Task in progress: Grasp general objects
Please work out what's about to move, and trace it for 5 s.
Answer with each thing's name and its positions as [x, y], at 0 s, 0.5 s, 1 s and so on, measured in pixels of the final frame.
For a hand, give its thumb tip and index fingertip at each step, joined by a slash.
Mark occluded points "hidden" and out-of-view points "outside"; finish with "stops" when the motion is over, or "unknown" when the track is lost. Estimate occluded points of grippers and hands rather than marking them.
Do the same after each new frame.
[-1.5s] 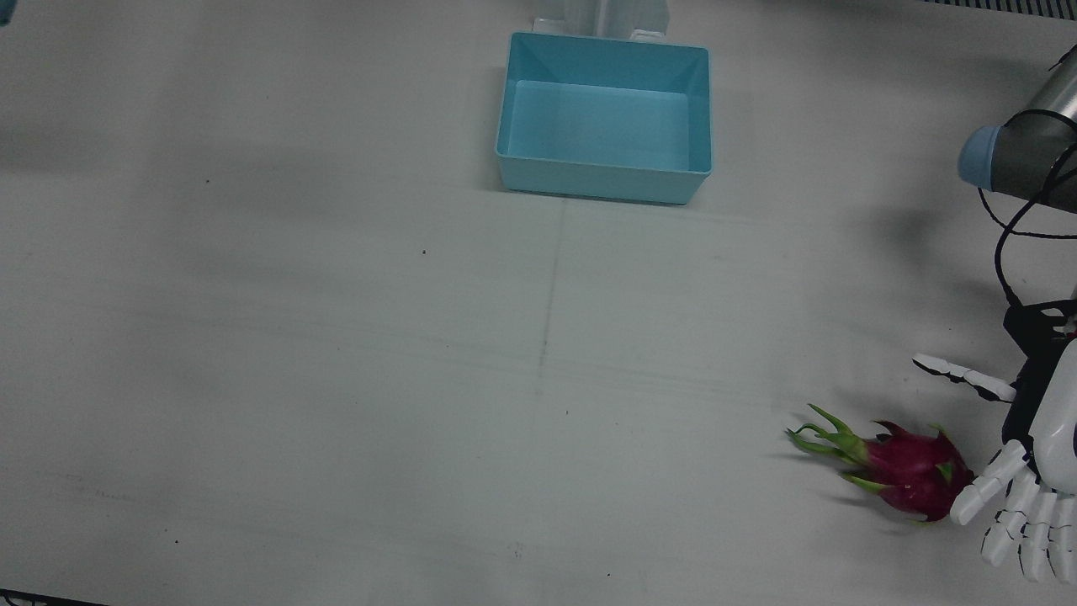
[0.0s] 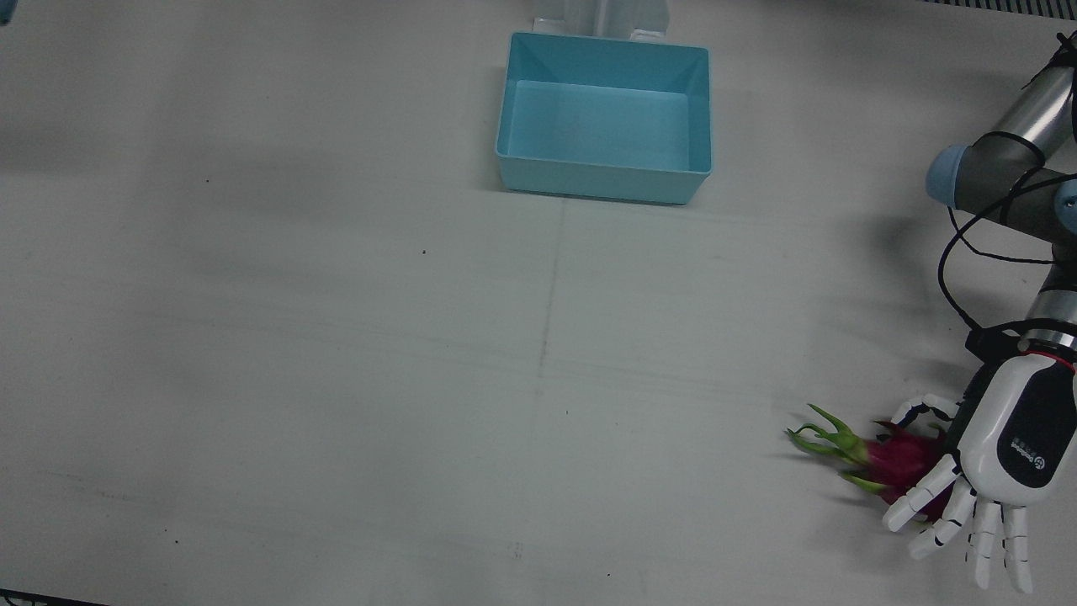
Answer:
dragon fruit: [900, 468] [900, 461] [900, 454] [901, 448] [905, 445] [906, 444] [905, 444] [900, 452] [899, 458] [905, 452] [912, 447]
robot hand: [894, 423]/[889, 524] [883, 423]/[879, 525] [873, 424]/[869, 527] [863, 424]/[859, 528] [861, 422]/[854, 515] [858, 414]/[851, 511] [856, 402]/[850, 513] [856, 380]/[846, 513] [859, 365]/[841, 512] [864, 372]/[840, 508] [867, 379]/[846, 500]

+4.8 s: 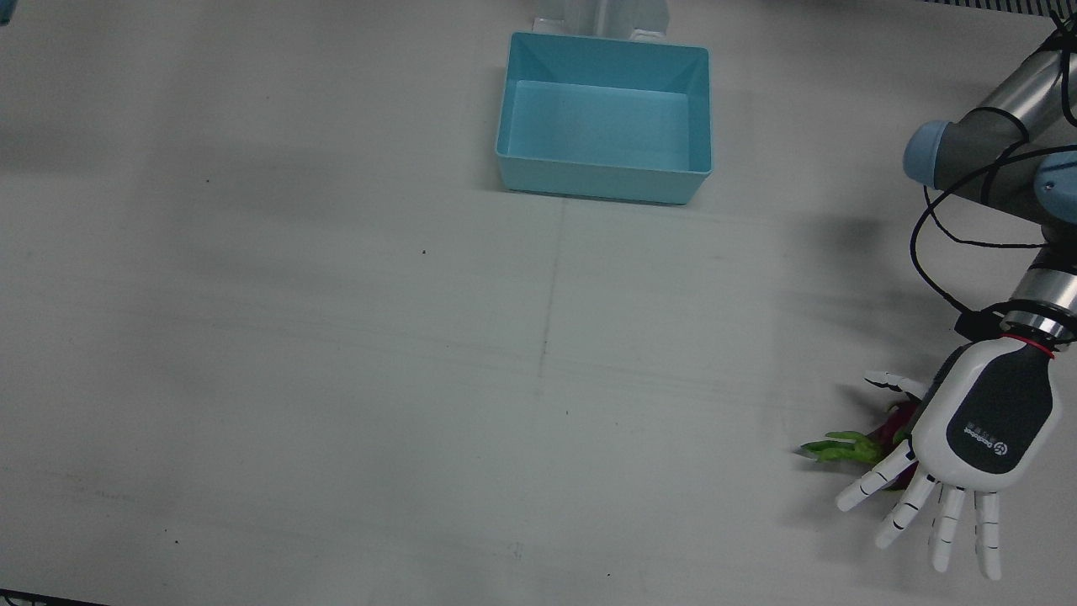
dragon fruit: [909, 448] [918, 444] [927, 441] [935, 437] [919, 426] [904, 414] [883, 379] [862, 343] [837, 305] [716, 209] [667, 159]
robot hand: [867, 377]/[840, 505] [867, 383]/[857, 492] [867, 389]/[874, 479] [866, 394]/[889, 466] [853, 393]/[868, 458] [840, 392]/[847, 450] [827, 351]/[826, 407] [814, 309]/[805, 363] [797, 265]/[780, 317] [681, 172]/[654, 219] [634, 126]/[606, 169]

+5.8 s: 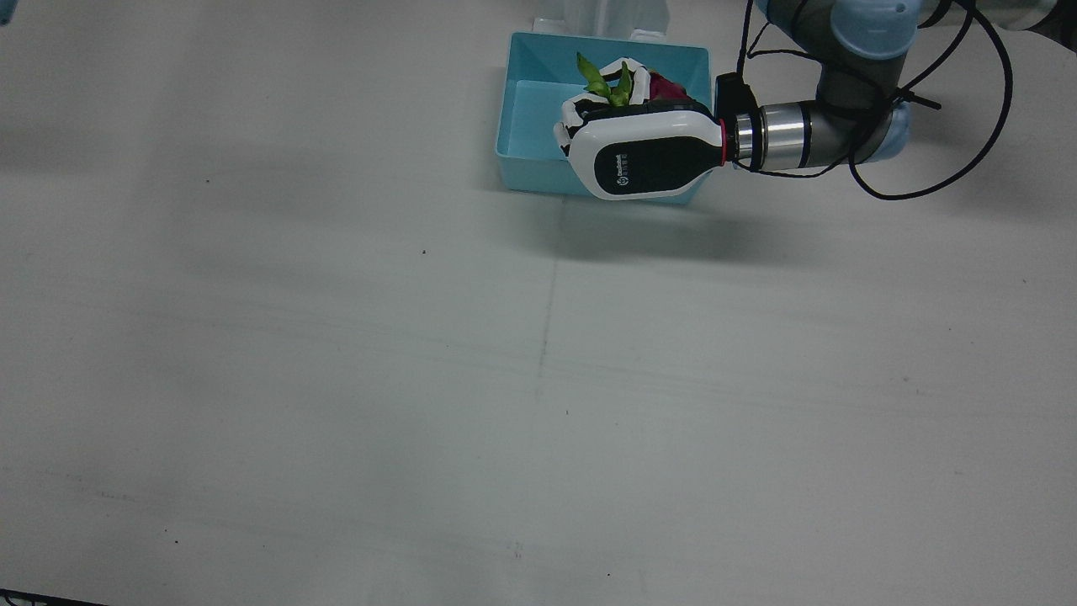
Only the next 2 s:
dragon fruit: [624, 104] [621, 118] [618, 131] stops
robot hand: [594, 76]/[567, 114] [627, 48]/[546, 110] [661, 21]/[526, 105] [708, 59]/[555, 176] [757, 143]/[619, 293]

